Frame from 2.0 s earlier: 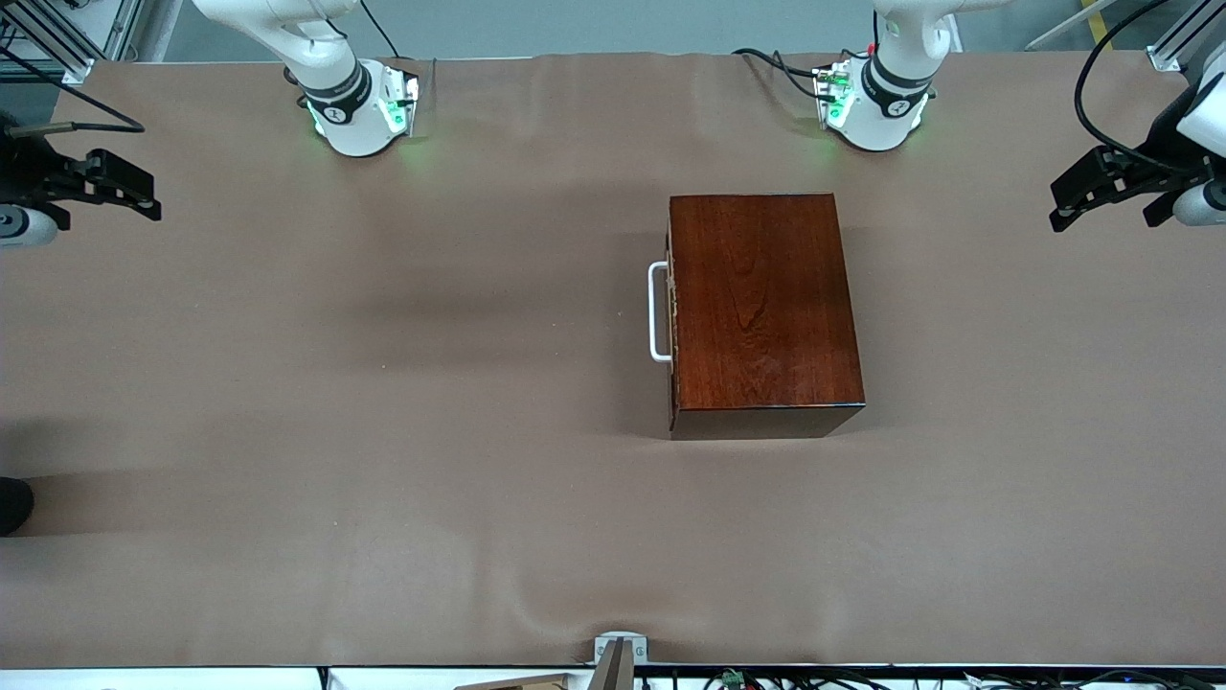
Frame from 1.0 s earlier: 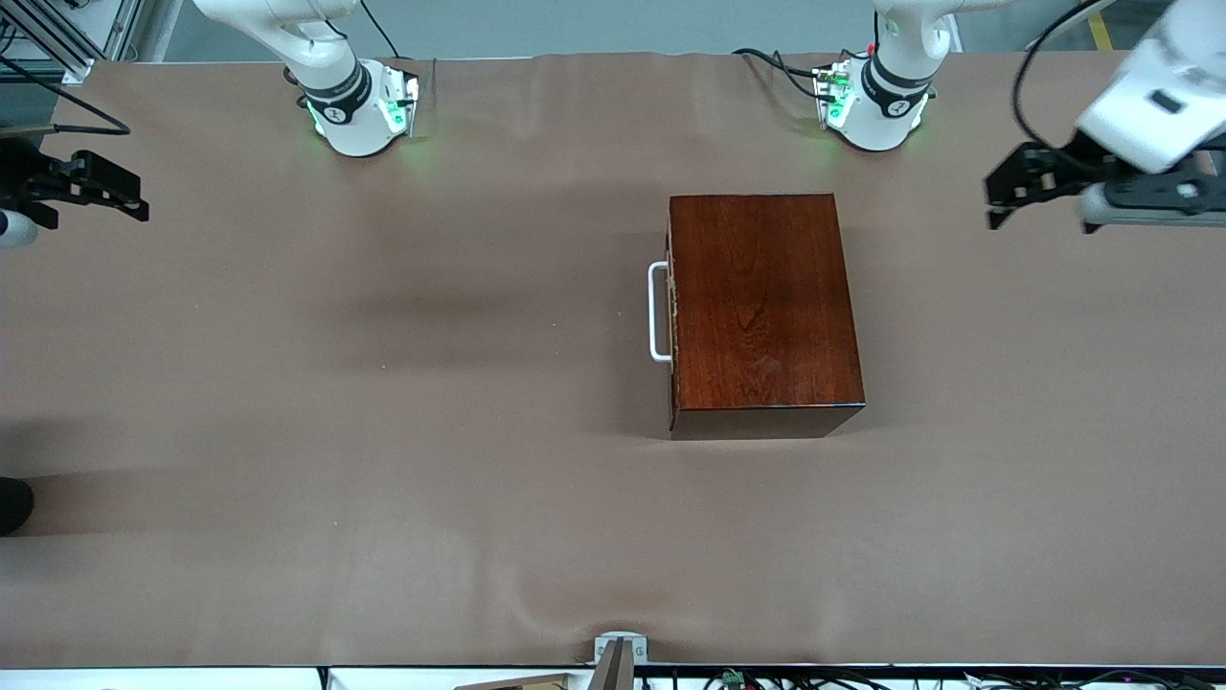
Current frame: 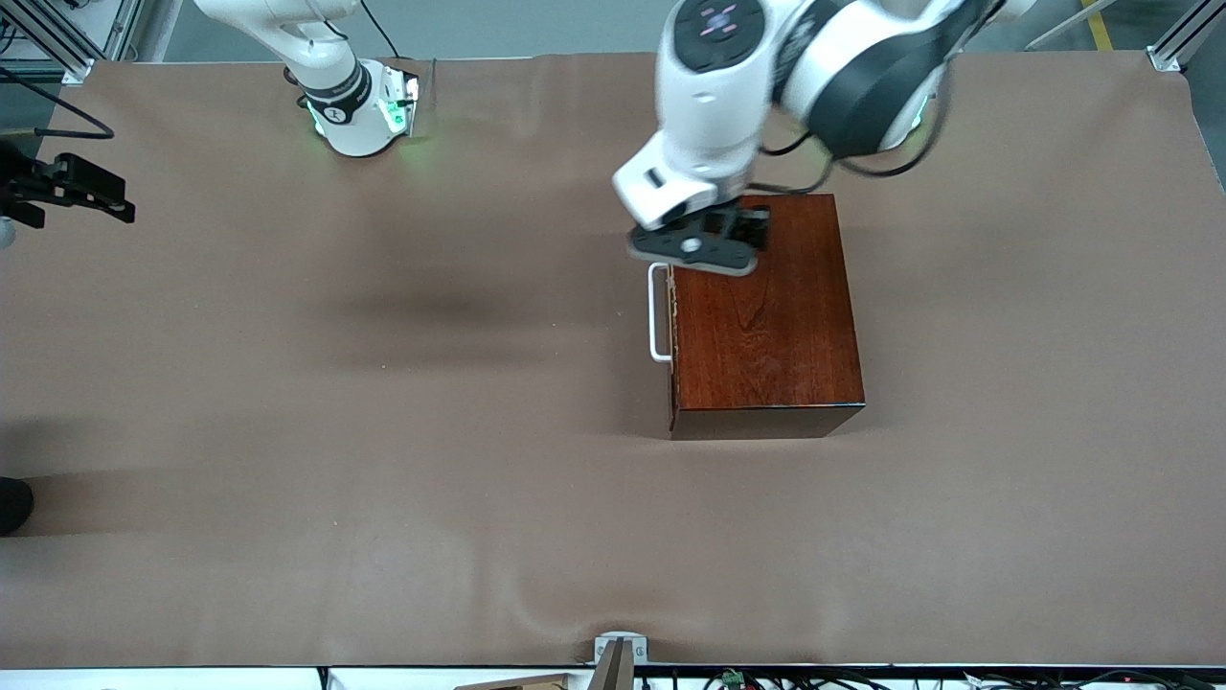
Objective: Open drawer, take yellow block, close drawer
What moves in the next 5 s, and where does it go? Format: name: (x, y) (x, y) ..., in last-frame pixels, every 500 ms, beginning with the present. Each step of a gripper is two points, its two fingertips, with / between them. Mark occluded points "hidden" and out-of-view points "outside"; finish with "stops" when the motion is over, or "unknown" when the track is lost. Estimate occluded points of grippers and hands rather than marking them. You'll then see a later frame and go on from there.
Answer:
wooden drawer with white handle: (743, 316) (743, 316) (743, 316) (743, 316) (742, 316) (722, 317) (681, 318) (659, 318) stops
robot's left gripper: (666, 243)/(735, 255) (606, 281)/(668, 279) (591, 297)/(645, 291) (602, 303)/(653, 294) (610, 308)/(659, 298) (584, 319)/(635, 307) (535, 318)/(588, 307) (505, 317)/(558, 308) (487, 307)/(541, 300) (497, 303)/(556, 292) (612, 289)/(685, 277)
robot's right gripper: (48, 220)/(131, 215) (48, 220)/(131, 215) (54, 221)/(138, 215) (59, 223)/(142, 217) (62, 225)/(145, 219) (62, 225)/(144, 219) (64, 229)/(146, 223) (69, 234)/(149, 228) (71, 238)/(151, 232) (71, 238)/(152, 232) (101, 247)/(180, 242)

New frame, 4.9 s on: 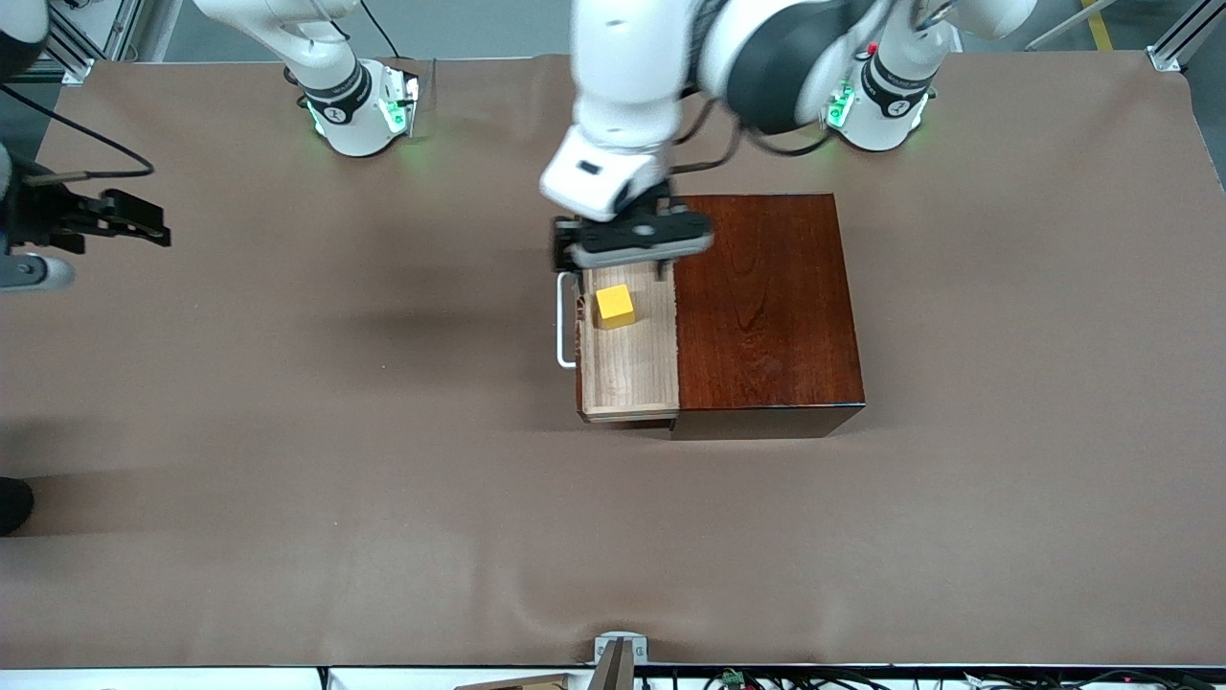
robot's left gripper: (582, 288)/(654, 277) (737, 307)/(812, 283) (916, 301)/(1003, 284) (997, 274)/(1086, 259) (1027, 260)/(1115, 247) (1018, 230)/(1103, 220) (1012, 215)/(1098, 206) (1010, 216)/(1095, 207) (1008, 217)/(1094, 207) (1018, 217)/(1103, 208) (1021, 216)/(1107, 208)
robot's right gripper: (88, 245)/(166, 238) (193, 238)/(262, 253) (234, 232)/(291, 264) (331, 224)/(378, 270) (443, 235)/(476, 291) (542, 252)/(563, 309) (587, 254)/(601, 310) (609, 261)/(621, 314) (613, 266)/(626, 317) (616, 278)/(623, 309) (617, 280)/(623, 311)

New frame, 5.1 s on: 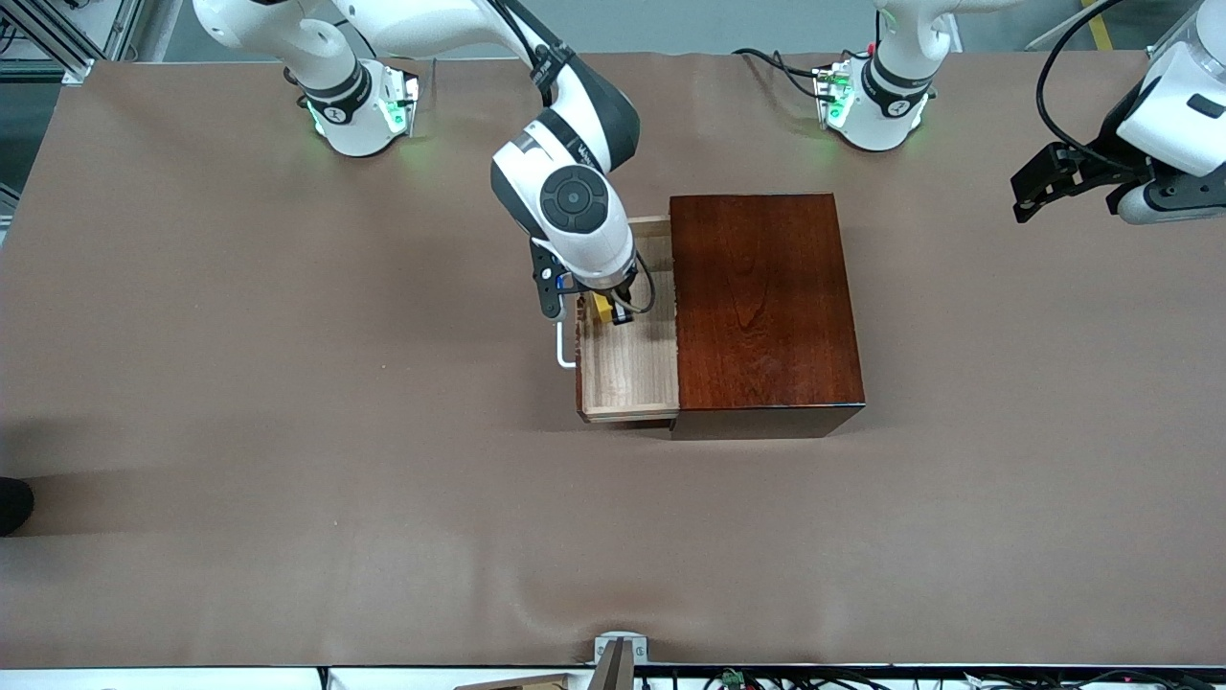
wooden drawer with white handle: (651, 318) (651, 318) (651, 318) (651, 318) (651, 318) (651, 318) (651, 318) (651, 318) (663, 318) (692, 317) (721, 316)
yellow block: (611, 305) (599, 313) (569, 327) (497, 337) (405, 339) (334, 348) (289, 353) (266, 364) (258, 373) (271, 379) (283, 385)
robot's left gripper: (1021, 216)/(1108, 208) (1012, 211)/(1099, 209) (1004, 206)/(1090, 206) (934, 202)/(1017, 203) (754, 238)/(827, 231) (586, 262)/(649, 243) (499, 300)/(549, 273) (487, 323)/(527, 295) (513, 339)/(548, 306) (540, 341)/(575, 305) (593, 348)/(622, 304)
robot's right gripper: (618, 279)/(624, 311) (609, 286)/(615, 319) (564, 305)/(572, 339) (486, 315)/(499, 348) (382, 325)/(405, 353) (322, 333)/(348, 356) (270, 337)/(300, 353) (249, 346)/(281, 357) (217, 363)/(249, 368) (243, 369)/(273, 373) (263, 377)/(292, 379)

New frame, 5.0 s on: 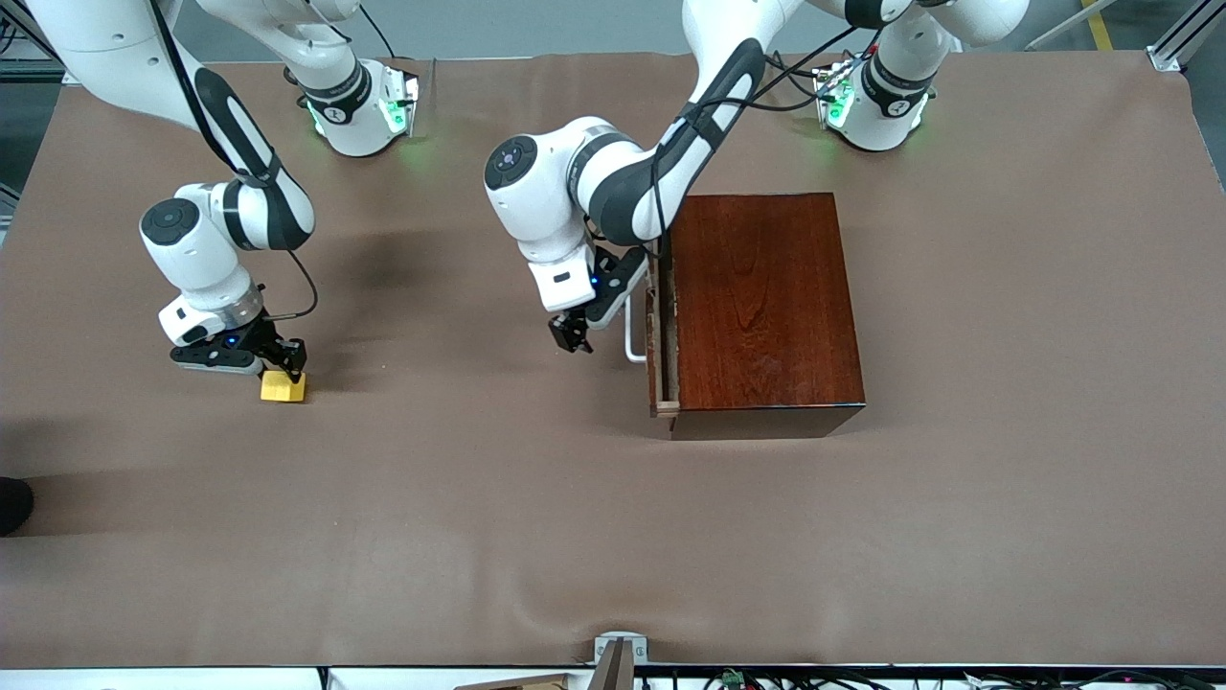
robot's left gripper: (590, 348)/(620, 305) (614, 343)/(641, 297) (634, 346)/(658, 298) (639, 349)/(662, 301) (640, 351)/(664, 302) (641, 338)/(678, 288) (723, 336)/(772, 287) (844, 314)/(910, 275) (971, 301)/(1048, 273) (988, 287)/(1073, 275) (1002, 265)/(1090, 259)
robot's right gripper: (263, 377)/(292, 379) (262, 376)/(290, 379) (251, 368)/(299, 373) (249, 370)/(298, 375) (232, 379)/(286, 384) (205, 376)/(263, 383) (192, 363)/(253, 373) (160, 329)/(225, 341) (122, 297)/(192, 310) (86, 244)/(164, 248) (66, 236)/(149, 236)

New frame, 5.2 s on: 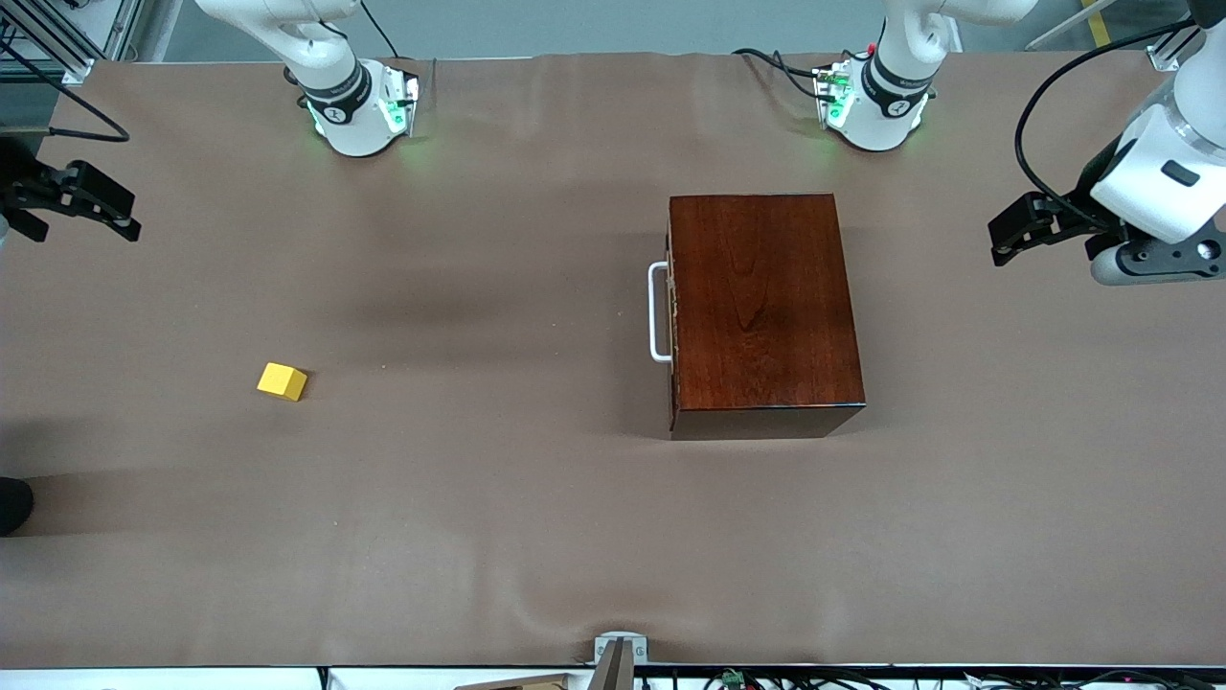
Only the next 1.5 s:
robot's left gripper: (999, 259)/(1086, 254) (976, 234)/(1059, 232) (985, 217)/(1069, 217) (1014, 212)/(1102, 212)

